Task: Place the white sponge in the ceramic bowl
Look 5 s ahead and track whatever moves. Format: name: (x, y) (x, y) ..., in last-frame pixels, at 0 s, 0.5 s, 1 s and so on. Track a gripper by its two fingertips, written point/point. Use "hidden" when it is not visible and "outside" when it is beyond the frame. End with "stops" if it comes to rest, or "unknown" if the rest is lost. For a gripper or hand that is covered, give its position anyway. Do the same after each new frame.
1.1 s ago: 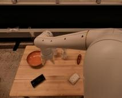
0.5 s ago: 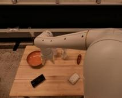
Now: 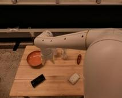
white sponge: (74, 79) (74, 79) (74, 79) (74, 79) (74, 79) (74, 79) (74, 79) (74, 79) (74, 79) (72, 78) (64, 70)
robot's right gripper: (42, 65)/(54, 64) (42, 65)/(54, 64) (42, 65)/(54, 64) (49, 64)/(61, 64) (64, 66)/(74, 69) (69, 70)/(79, 75) (71, 72)/(81, 78) (71, 74)/(80, 79) (71, 75)/(78, 80) (73, 76)/(75, 77) (64, 68)/(65, 68)

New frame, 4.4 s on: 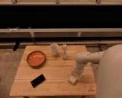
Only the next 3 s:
white sponge: (73, 79) (65, 71) (57, 64) (50, 58) (44, 55) (40, 54) (37, 54)
robot's right gripper: (73, 76)/(76, 78) (66, 69)/(67, 70) (56, 63)/(57, 63) (49, 58)/(50, 57) (43, 55)/(44, 54) (35, 55)/(43, 53) (30, 55)/(42, 52)

